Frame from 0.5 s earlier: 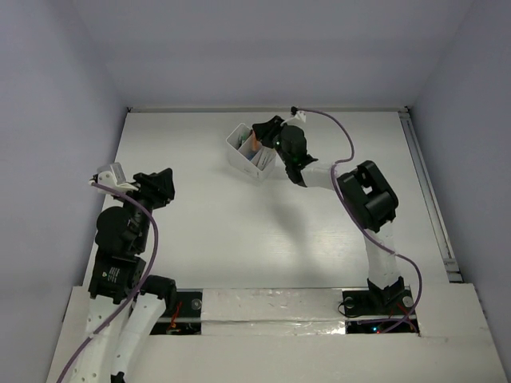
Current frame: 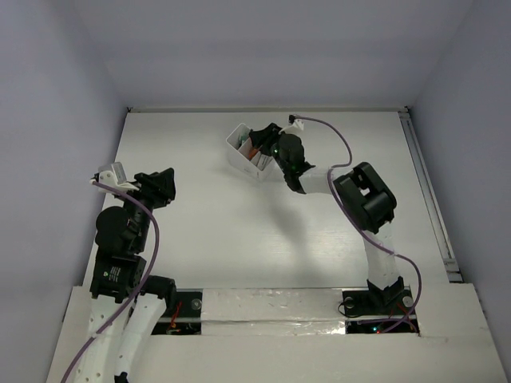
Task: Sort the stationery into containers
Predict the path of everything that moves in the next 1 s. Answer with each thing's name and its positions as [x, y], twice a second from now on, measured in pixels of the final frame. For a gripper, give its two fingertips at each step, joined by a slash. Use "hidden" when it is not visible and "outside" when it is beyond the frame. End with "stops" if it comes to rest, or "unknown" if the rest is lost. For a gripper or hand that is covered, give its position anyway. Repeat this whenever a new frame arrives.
robot's left gripper: [159, 171]/[171, 168] [155, 172]/[172, 167] [161, 169]/[183, 165]
robot's right gripper: [251, 132]/[259, 135] [252, 126]/[260, 128] [304, 120]/[304, 120]

